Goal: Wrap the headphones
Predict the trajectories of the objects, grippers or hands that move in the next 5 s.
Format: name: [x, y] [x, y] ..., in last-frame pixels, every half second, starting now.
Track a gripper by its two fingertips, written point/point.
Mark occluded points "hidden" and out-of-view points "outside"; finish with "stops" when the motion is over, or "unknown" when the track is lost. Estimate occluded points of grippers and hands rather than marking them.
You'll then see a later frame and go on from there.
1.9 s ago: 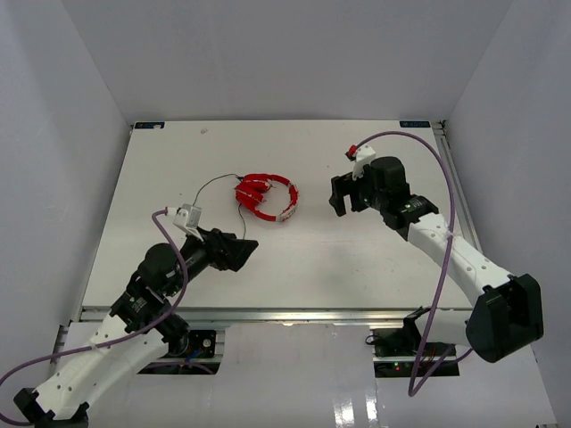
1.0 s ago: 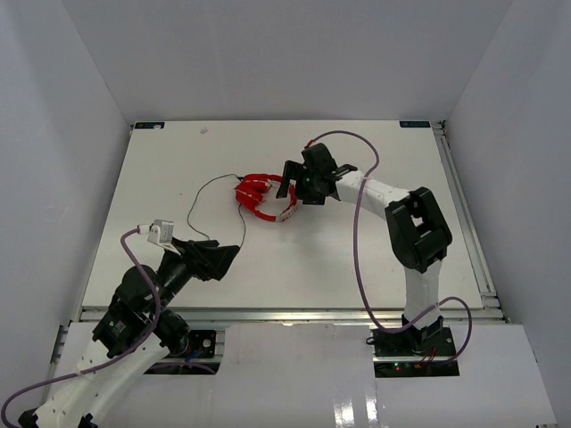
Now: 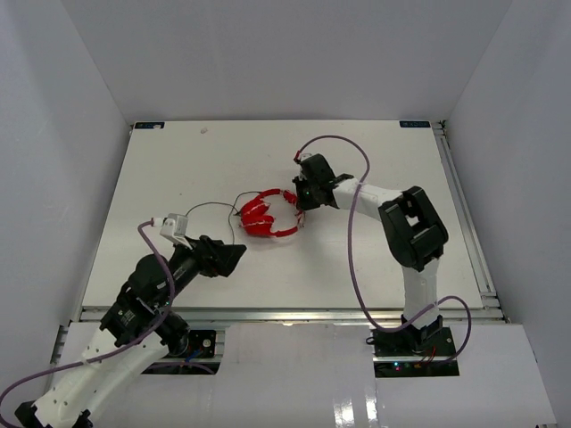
red headphones with black cable: [269, 214] [348, 208] [370, 192] [366, 172] [349, 151] [338, 162] [334, 199] [339, 204] [337, 223] [338, 209] [343, 175]
robot's left gripper: [224, 241]/[245, 245] [270, 228]/[286, 249] [302, 216]/[312, 241] [306, 229]/[306, 229] [329, 244]/[329, 244] [361, 232]/[361, 232] [349, 229]/[349, 229] [321, 240]/[321, 240] [301, 212]/[301, 212] [297, 224]/[299, 228] [310, 210]/[315, 222]
robot's right gripper: [299, 206]/[300, 206] [381, 177]/[382, 176] [397, 160]/[398, 159] [403, 144]/[404, 143] [375, 145]/[375, 145] [366, 166]/[367, 166] [361, 183]/[362, 182] [354, 188]/[354, 188] [350, 195]/[350, 194] [349, 192]/[349, 191] [351, 169]/[352, 169]

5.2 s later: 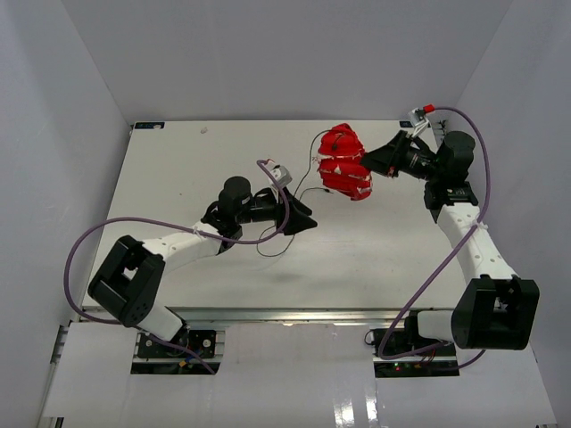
red headphones with black cable: [344, 163] [362, 128] [368, 99] [351, 148] [342, 187] [330, 216] [329, 220] [343, 206] [366, 178] [380, 158] [377, 143]
robot's left gripper: [312, 212]/[317, 223] [311, 213]/[317, 225] [320, 228]/[320, 228] [342, 217]/[342, 217] [321, 202]/[321, 202] [295, 205]/[295, 205] [300, 194]/[300, 194] [294, 191]/[300, 198] [304, 187]/[314, 202] [307, 189]/[321, 207] [331, 201]/[331, 201]
robot's right gripper: [354, 159]/[354, 159] [369, 134]/[369, 134] [387, 107]/[387, 108] [371, 131]/[372, 131] [361, 169]/[362, 169] [346, 184]/[347, 183] [334, 194]/[334, 193] [343, 184]/[343, 183] [355, 161]/[354, 160] [364, 142]/[364, 142] [370, 131]/[370, 131]

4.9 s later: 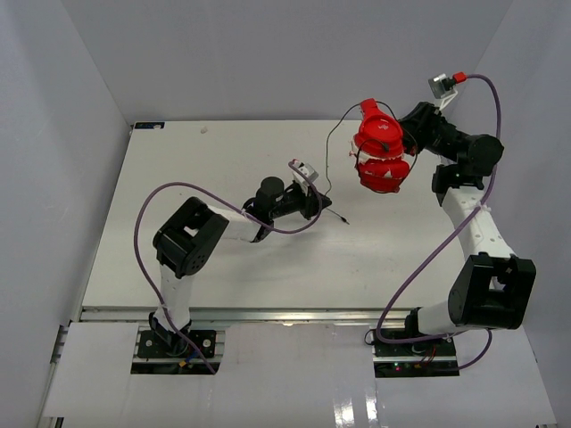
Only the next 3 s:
red headphones with black cable: [382, 150] [360, 116] [353, 157] [347, 201] [340, 215] [333, 197] [332, 189]
robot's left gripper: [330, 199]/[331, 201] [335, 217]/[335, 217] [334, 216]/[334, 216] [336, 191]/[336, 191] [302, 197]/[302, 197] [314, 203]/[315, 204] [313, 229]/[316, 231]
robot's right gripper: [369, 132]/[369, 132] [380, 113]/[380, 113] [389, 138]/[390, 139] [373, 176]/[374, 176] [359, 191]/[359, 190] [350, 173]/[351, 173] [351, 186]/[351, 186]

